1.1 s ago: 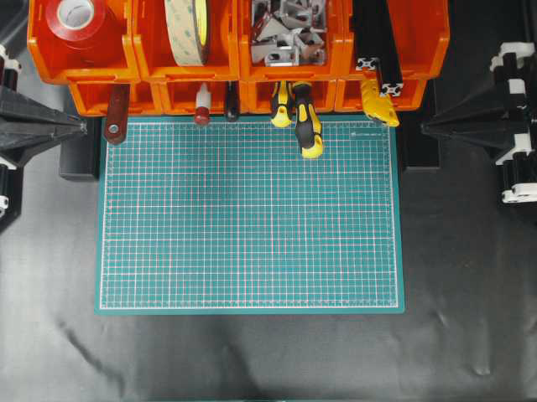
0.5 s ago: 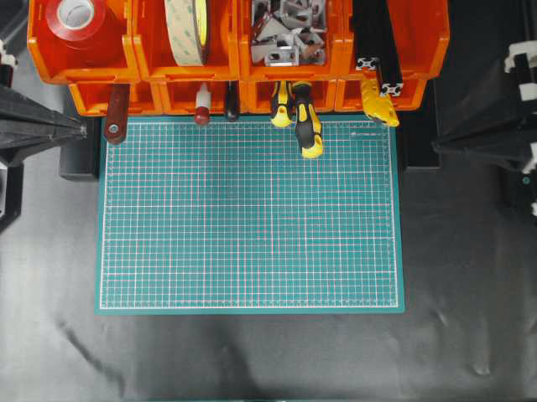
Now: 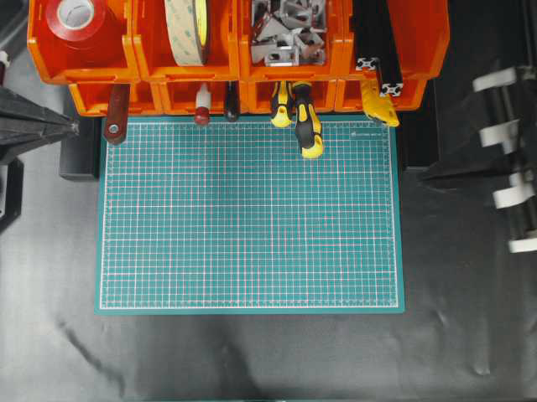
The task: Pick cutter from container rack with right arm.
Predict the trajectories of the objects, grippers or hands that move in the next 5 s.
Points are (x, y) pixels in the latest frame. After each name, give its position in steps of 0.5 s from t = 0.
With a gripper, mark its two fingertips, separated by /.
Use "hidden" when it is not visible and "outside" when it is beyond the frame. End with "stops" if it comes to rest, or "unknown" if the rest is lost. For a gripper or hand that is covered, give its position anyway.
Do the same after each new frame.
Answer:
yellow utility cutter: (375, 95) (375, 95) (375, 95) (375, 95) (375, 95) (375, 95) (373, 95) (371, 120) (360, 159) (296, 201) (232, 244)
robot's left gripper: (80, 123)/(79, 131) (80, 127)/(79, 135) (75, 123)/(74, 131) (74, 122)/(73, 130) (69, 121)/(68, 129) (53, 117)/(52, 126) (56, 119)/(55, 127) (55, 119)/(54, 127) (41, 118)/(40, 126) (19, 115)/(18, 123) (17, 115)/(15, 123)
robot's right gripper: (423, 196)/(420, 185) (403, 185)/(404, 176) (406, 188)/(410, 157) (378, 167)/(388, 111) (373, 154)/(381, 100) (372, 147)/(378, 107) (369, 143)/(375, 115) (367, 174)/(373, 147) (372, 227)/(377, 196) (325, 341)/(322, 311) (249, 300)/(238, 275)

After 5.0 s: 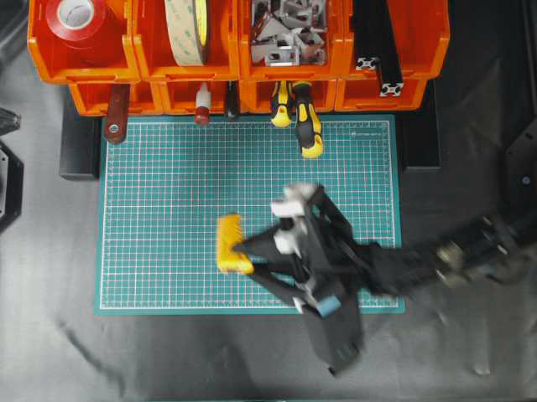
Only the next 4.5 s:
yellow utility cutter: (232, 244) (216, 223) (229, 204) (240, 207) (249, 217) (237, 243) stops
robot's left gripper: (17, 115)/(15, 123) (12, 112)/(10, 120) (19, 110)/(18, 118) (23, 111)/(22, 119) (26, 116)/(25, 123) (22, 114)/(21, 122) (24, 119)/(23, 126) (9, 120)/(8, 127) (8, 119)/(7, 127) (4, 120)/(3, 128)
robot's right gripper: (249, 300)/(238, 275) (233, 267)/(219, 247) (246, 246)/(234, 225) (262, 253)/(250, 233) (297, 280)/(272, 240) (311, 293)/(286, 247) (345, 304)/(325, 243) (416, 276)/(397, 213) (492, 219)/(473, 153) (493, 201)/(477, 139)

